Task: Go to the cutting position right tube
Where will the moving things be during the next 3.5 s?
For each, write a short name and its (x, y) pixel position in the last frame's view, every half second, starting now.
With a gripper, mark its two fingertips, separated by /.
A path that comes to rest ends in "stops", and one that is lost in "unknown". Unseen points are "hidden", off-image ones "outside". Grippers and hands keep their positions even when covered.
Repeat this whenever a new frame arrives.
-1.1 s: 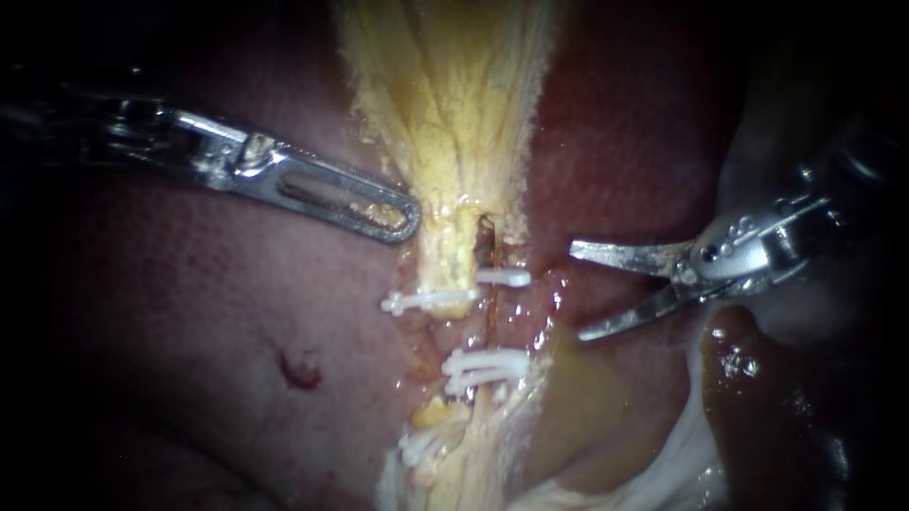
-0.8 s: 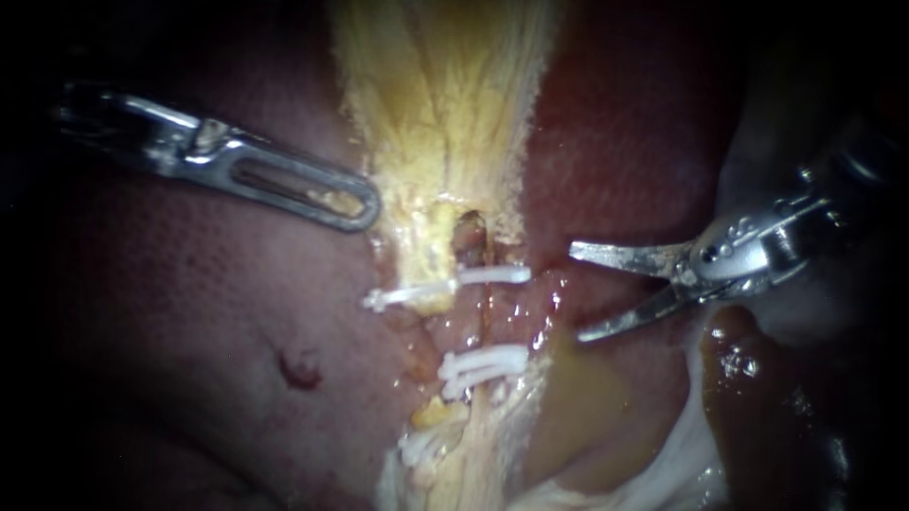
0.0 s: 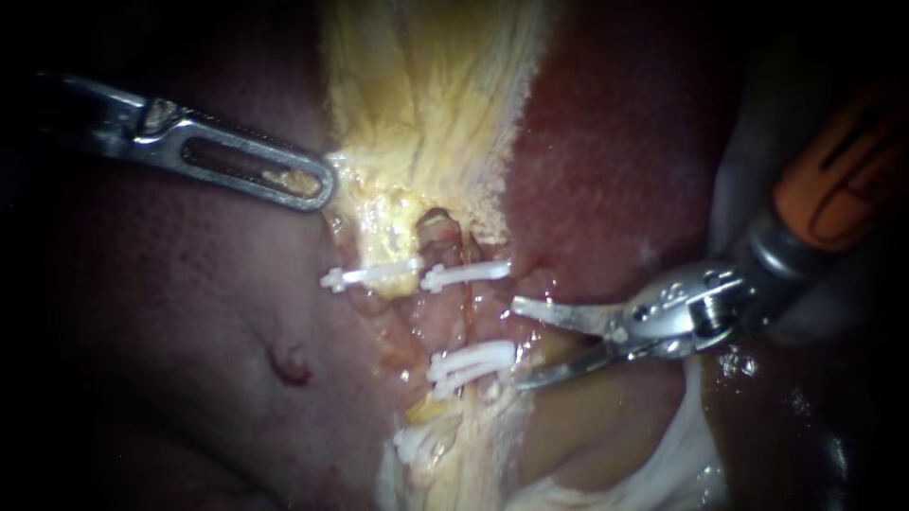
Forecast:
thin reddish tube: (470, 288) (470, 288) (470, 288) (468, 291) (466, 293) (458, 293) (449, 292) (443, 291)
white surgical clip: (466, 274) (466, 274) (466, 274) (463, 279) (461, 284) (451, 286) (439, 287) (432, 288)
pair of white surgical clips: (472, 365) (472, 365) (472, 365) (470, 373) (468, 382) (458, 384) (447, 384) (440, 385)
right gripper: (513, 304)/(516, 386) (480, 299)/(463, 375) (454, 287)/(436, 359) (426, 303)/(425, 373) (398, 319)/(414, 388) (379, 321)/(399, 388) (362, 319)/(383, 385) (352, 318)/(374, 383)

